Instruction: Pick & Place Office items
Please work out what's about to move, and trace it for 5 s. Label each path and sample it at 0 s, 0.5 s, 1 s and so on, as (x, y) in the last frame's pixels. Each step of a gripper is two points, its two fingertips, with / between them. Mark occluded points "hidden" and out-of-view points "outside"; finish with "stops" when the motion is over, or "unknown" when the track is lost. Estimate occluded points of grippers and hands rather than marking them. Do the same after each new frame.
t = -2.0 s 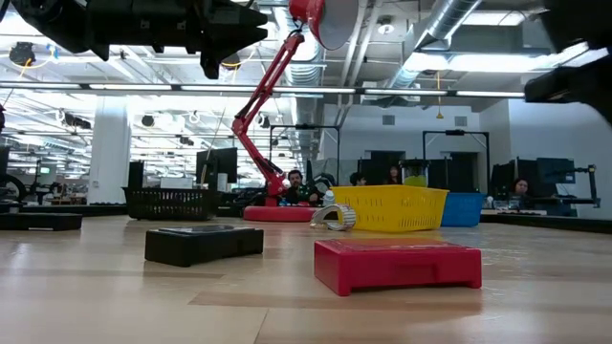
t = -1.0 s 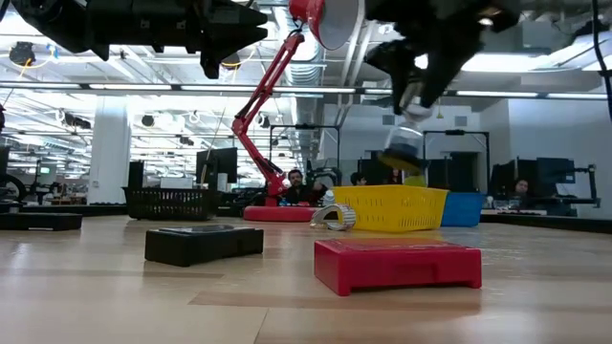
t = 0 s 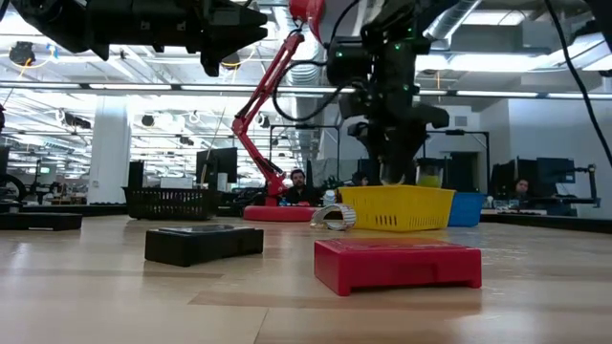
robot's right gripper: (392, 182)/(377, 181) (393, 181)/(377, 181) (390, 151)/(375, 151) (439, 89)/(426, 99) (604, 28)/(562, 67) outside (552, 40)/(498, 76) (492, 119)/(447, 144) (395, 236)/(362, 228) (395, 238)/(356, 236) (422, 232)/(359, 234)

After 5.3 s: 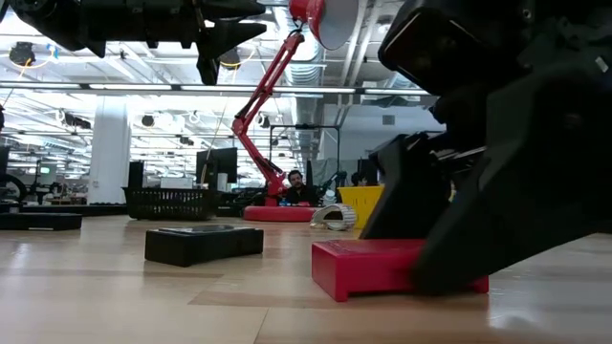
red stamp pad: (399, 269) (394, 267) (431, 221) (476, 123) (472, 146) (449, 189) hidden hidden hidden hidden hidden
robot's right gripper: (415, 306)/(359, 284) (405, 319)/(359, 296) (437, 235)/(402, 230) (477, 134)/(462, 129) (467, 145)/(464, 139) (441, 180)/(440, 176) (442, 203)/(442, 201) (440, 184)/(441, 182) (435, 149)/(439, 150) (426, 102)/(427, 106) (401, 112)/(399, 116)

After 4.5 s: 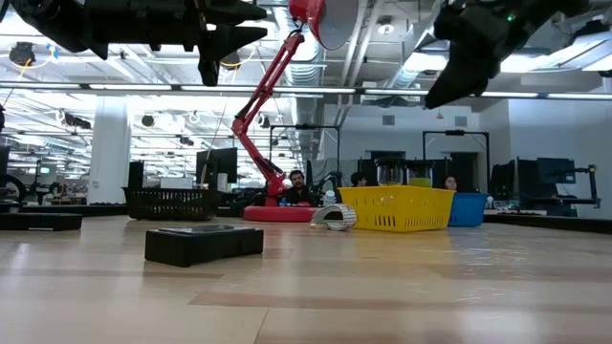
black stamp pad: (204, 245) (204, 245) (204, 245) (204, 245) (204, 245) (195, 244) (188, 244) (194, 243) (222, 236) (332, 120) (428, 98)
robot's right gripper: (426, 102)/(427, 106) (401, 112)/(399, 116) (361, 126)/(360, 128) (312, 145)/(305, 143) (264, 188)/(237, 177) (223, 238)/(193, 222) (205, 261)/(186, 246) (193, 254)/(190, 249) (233, 247)/(225, 244) (340, 126)/(329, 129) (432, 100)/(427, 99)

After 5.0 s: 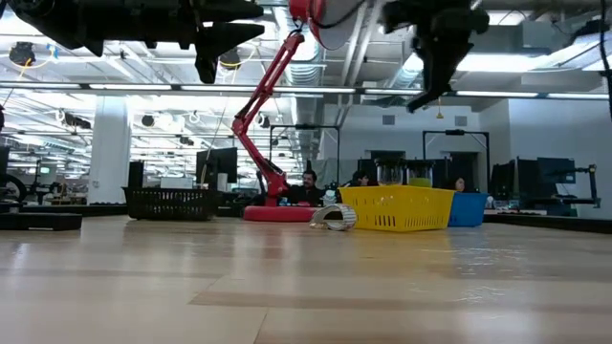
black stamp pad: (428, 98) (438, 149) (444, 179) hidden hidden hidden hidden hidden hidden hidden hidden
robot's right gripper: (432, 100)/(427, 99) (438, 146)/(440, 142) (451, 201)/(453, 198) (459, 223)/(459, 218) (439, 208)/(442, 202) (431, 205)/(439, 201) (426, 217)/(436, 214) (433, 218)/(442, 215) (450, 217)/(450, 211) (457, 212)/(458, 204) (445, 170)/(450, 164)

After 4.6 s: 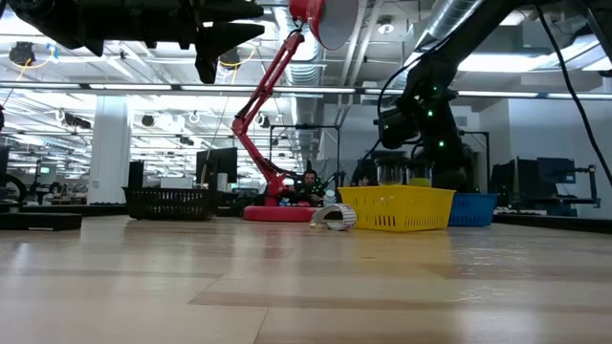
white roll of labels: (334, 217) (334, 217) (334, 217) (334, 217) (334, 217) (334, 217) (334, 219) (334, 223) (328, 223) (329, 220) (314, 204)
robot's left gripper: (265, 27)/(264, 12) (265, 30)/(263, 15) (265, 30)/(263, 15) (265, 30)/(264, 16) (266, 32)/(265, 18) (318, 86)/(320, 77) (332, 190)/(335, 191) (330, 215)/(337, 217) (318, 229)/(324, 229) (323, 218)/(326, 218) (318, 198)/(319, 198)
robot's right gripper: (464, 209)/(466, 201) (435, 153)/(441, 148) (422, 111)/(426, 111) (416, 87)/(417, 93) (411, 99)/(412, 105) (497, 111)/(476, 123) (504, 154)/(484, 163) stops

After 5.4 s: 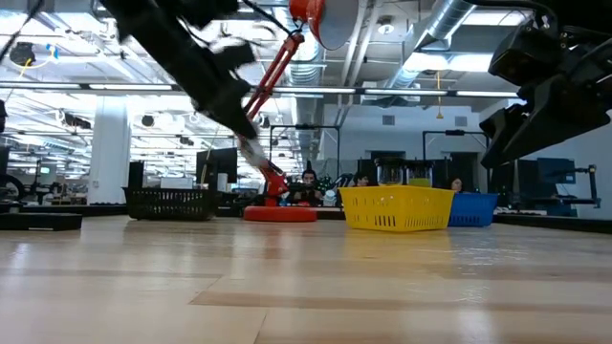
white roll of labels: (252, 151) (203, 133) (162, 174) (152, 189) (162, 186) (171, 184) hidden hidden hidden hidden hidden
robot's left gripper: (252, 135)/(253, 135) (197, 117)/(199, 117) (154, 161)/(158, 162) (147, 176)/(153, 177) (148, 180)/(160, 182) (161, 178)/(176, 179) (184, 166)/(197, 165) (185, 168)/(198, 166) (234, 132)/(241, 122) (248, 100)/(251, 88) outside
robot's right gripper: (504, 156)/(484, 164) (504, 156)/(484, 164) (504, 156)/(484, 164) (504, 156)/(484, 164) (504, 156)/(484, 164) (504, 157)/(483, 163) (504, 157)/(483, 163) (504, 157)/(482, 163) (449, 142)/(442, 141) (436, 133)/(430, 136) (440, 135)/(438, 144)

